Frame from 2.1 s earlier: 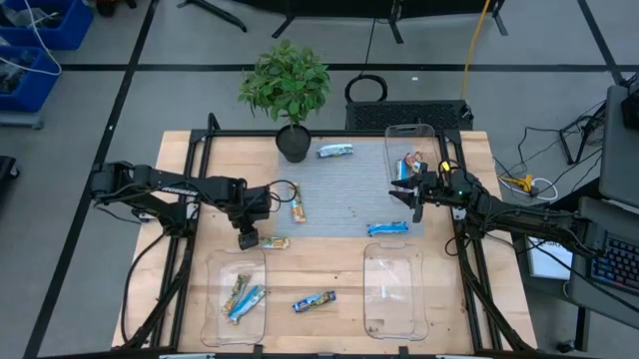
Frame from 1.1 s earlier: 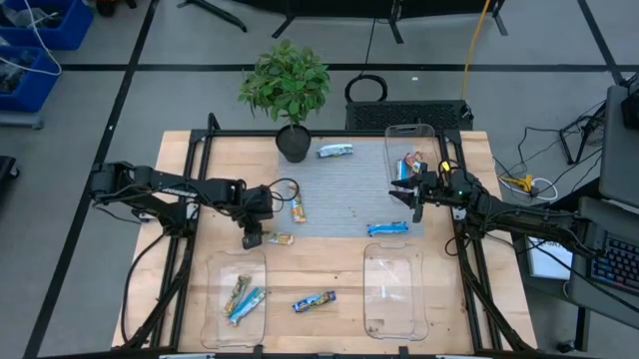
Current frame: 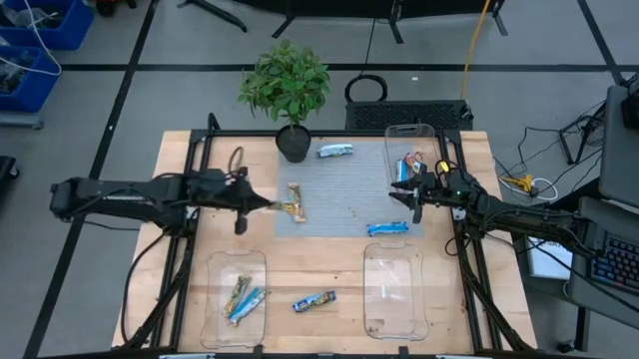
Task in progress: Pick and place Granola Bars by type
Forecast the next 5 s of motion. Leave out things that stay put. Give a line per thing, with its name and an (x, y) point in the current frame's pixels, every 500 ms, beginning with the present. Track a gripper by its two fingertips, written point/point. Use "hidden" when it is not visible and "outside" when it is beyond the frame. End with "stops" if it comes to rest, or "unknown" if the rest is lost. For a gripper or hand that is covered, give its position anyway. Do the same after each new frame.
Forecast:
green and gold granola bar: (284, 206) (269, 206) (256, 240) (249, 241) (234, 220) (226, 208) (234, 252) (248, 280) (244, 281) stops
robot's left gripper: (272, 202)/(272, 202) (260, 202)/(260, 202) (248, 240)/(248, 240) (244, 236)/(244, 236) (231, 216)/(231, 216) (224, 206)/(224, 206) (229, 253)/(229, 253) (239, 280)/(239, 280) (223, 281)/(223, 281) (228, 278)/(229, 280) (249, 230)/(251, 235)

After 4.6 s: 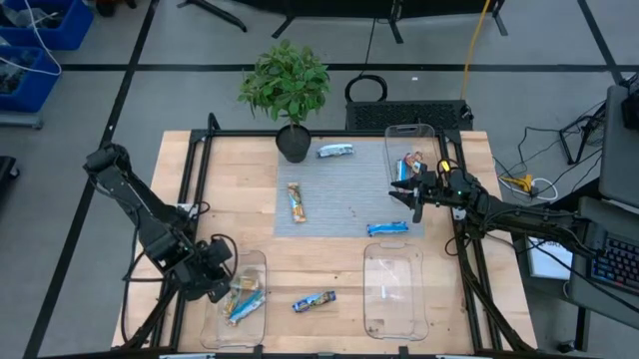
green and gold granola bar: (241, 282) (242, 276) (244, 269) stops
orange and green granola bar: (297, 202) (297, 202) (297, 202) (297, 202) (297, 202) (298, 202) (300, 203) (302, 201) (303, 207) (283, 233) (262, 259)
robot's left gripper: (228, 276)/(230, 279) (249, 219)/(251, 225) (284, 205)/(284, 211) (289, 186)/(292, 192) (288, 194)/(298, 201) (293, 194)/(304, 199) (296, 199)/(301, 203) (301, 198)/(301, 198) (305, 204)/(305, 204) (269, 252)/(269, 252) (252, 273)/(252, 273)

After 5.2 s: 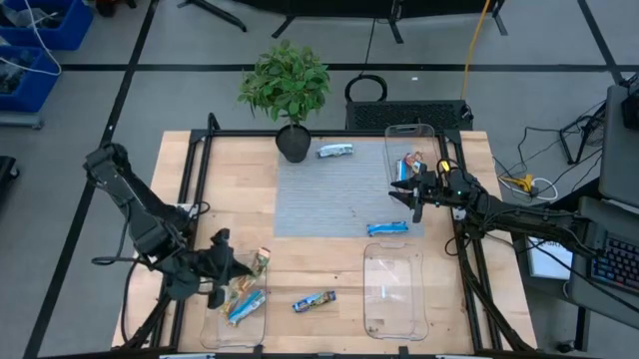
orange and green granola bar: (254, 269) (251, 239) (242, 227) (235, 246) (237, 269) (241, 285) (245, 290) (250, 294) stops
clear plastic container: (235, 299) (235, 299) (235, 299) (235, 299) (235, 299) (244, 302) (247, 301) stops
robot's left gripper: (252, 272)/(252, 272) (253, 236)/(253, 236) (237, 236)/(237, 236) (232, 245)/(232, 245) (237, 270)/(237, 270) (241, 287)/(241, 287) (241, 287)/(242, 288) (253, 271)/(252, 276) (247, 221)/(246, 227) (242, 208)/(242, 214) (249, 206)/(248, 211)

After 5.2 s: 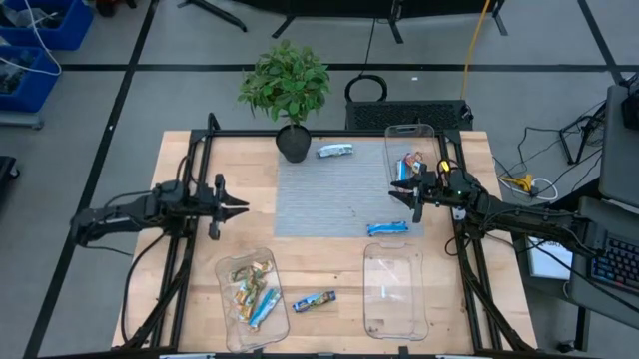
robot's right gripper: (391, 192)/(392, 185) (391, 193)/(392, 186) (384, 164)/(387, 156) (349, 139)/(352, 132) (325, 139)/(330, 133) (328, 139)/(332, 135) (331, 143)/(331, 143) (342, 141)/(342, 141) (342, 138)/(342, 138) (332, 144)/(332, 144) (327, 145)/(327, 145)

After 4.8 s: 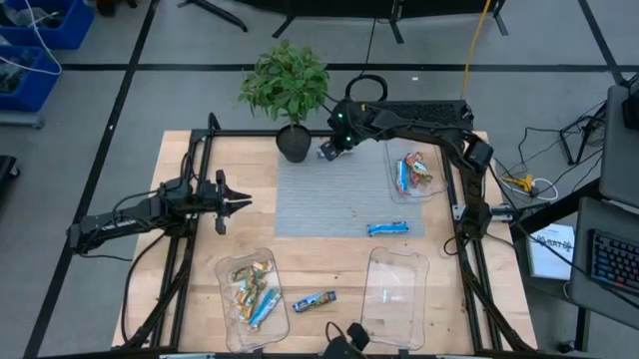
silver and pale blue granola bar: (334, 151) (334, 151) (336, 156) (337, 162) (339, 168) (340, 175) (340, 175) (341, 182) (341, 194) (341, 205) (394, 261)
clear plastic container: (394, 297) (394, 297) (402, 294) (409, 290) (414, 287) stops
robot's right gripper: (329, 145)/(329, 145) (320, 150)/(320, 150) (335, 145)/(335, 145) (344, 147)/(344, 147) (345, 172)/(345, 172) (340, 196)/(340, 196) (332, 179)/(337, 168) (334, 178)/(339, 168) (334, 173)/(334, 172) (335, 208)/(335, 207) (390, 261)/(390, 260)

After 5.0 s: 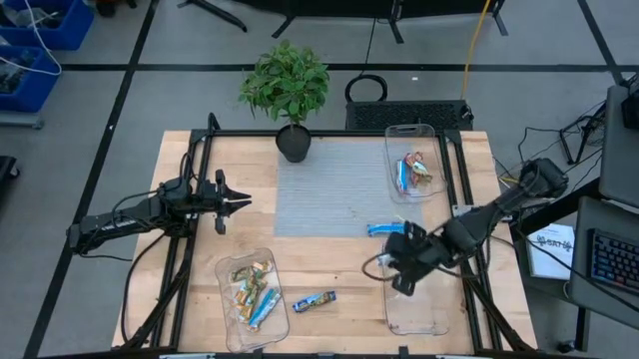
silver and pale blue granola bar: (394, 261) (410, 264) (384, 268) stops
clear plastic container: (414, 287) (414, 288) (391, 284) stops
robot's right gripper: (390, 261)/(390, 260) (408, 263)/(408, 262) (394, 271)/(396, 264) (381, 265)/(380, 258) (393, 218)/(395, 211) (391, 222)/(393, 215) (390, 226)/(392, 219) (388, 232)/(390, 225) (387, 232)/(389, 225) (387, 223)/(389, 216) (378, 224)/(379, 220)

